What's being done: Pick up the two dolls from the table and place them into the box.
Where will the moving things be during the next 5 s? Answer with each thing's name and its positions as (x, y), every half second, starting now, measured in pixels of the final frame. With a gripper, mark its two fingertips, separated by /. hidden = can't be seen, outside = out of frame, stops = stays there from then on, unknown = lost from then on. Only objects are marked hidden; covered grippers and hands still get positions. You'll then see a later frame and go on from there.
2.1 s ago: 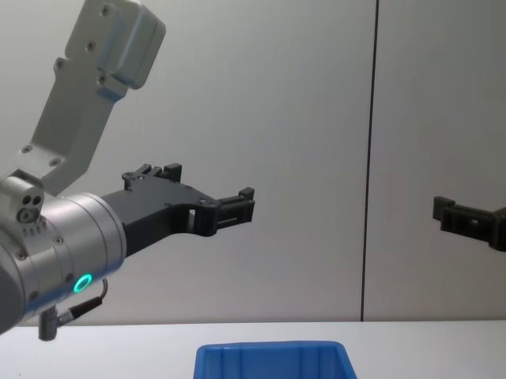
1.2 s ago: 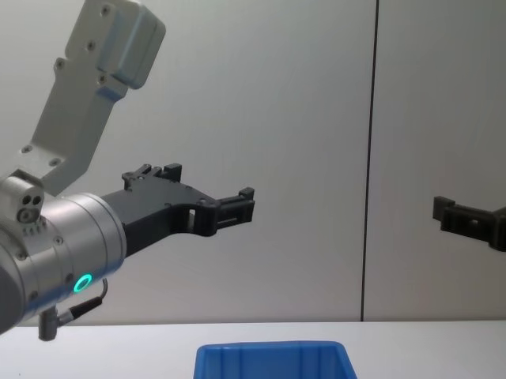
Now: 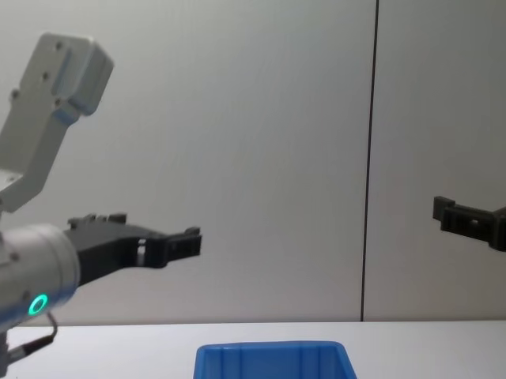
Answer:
pink toy pig: hidden hidden hidden hidden hidden hidden hidden hidden (183, 266) (250, 352) hidden
left gripper: (120, 219)/(195, 234) (106, 284)/(174, 293) (91, 349)/(154, 351) outside outside outside outside outside (182, 257)/(204, 266) (231, 228)/(268, 240) (249, 218)/(298, 233)

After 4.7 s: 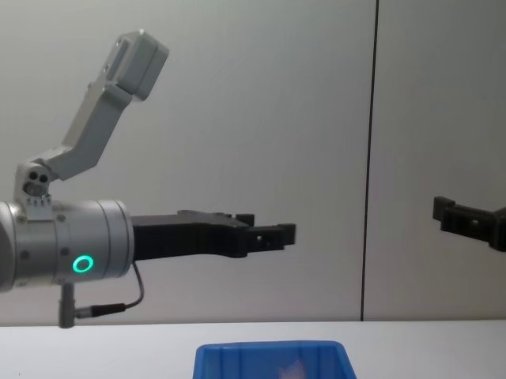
left gripper: (247, 220)/(289, 233) (250, 216)/(304, 233) (206, 211)/(263, 230) (186, 205)/(244, 225) (165, 199)/(225, 220) (144, 193)/(206, 215) stops
right gripper: (440, 207)/(504, 186) (440, 207)/(504, 186) (440, 207)/(504, 186) (444, 258)/(504, 236) (449, 310)/(504, 286) (454, 362)/(504, 336) outside outside outside outside outside

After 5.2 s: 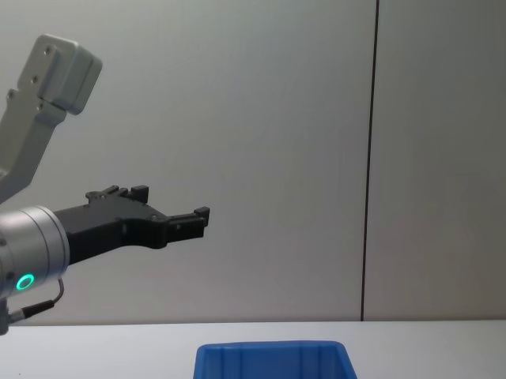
brown toy lion: hidden (427, 360) (349, 313) hidden hidden hidden hidden hidden hidden hidden hidden
right gripper: outside (414, 377)/(450, 359) (338, 333)/(372, 313) (300, 350)/(350, 312) (355, 344)/(416, 307) (432, 351)/(498, 318) outside outside outside outside outside

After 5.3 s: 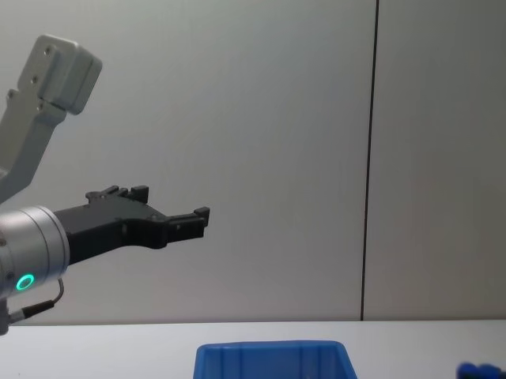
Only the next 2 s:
blue toy figure: (479, 377) (400, 354) (321, 329) hidden hidden
right gripper: (463, 377)/(497, 373) (387, 354)/(415, 345) (311, 328)/(332, 316) (295, 315)/(340, 292) (316, 284)/(373, 260)

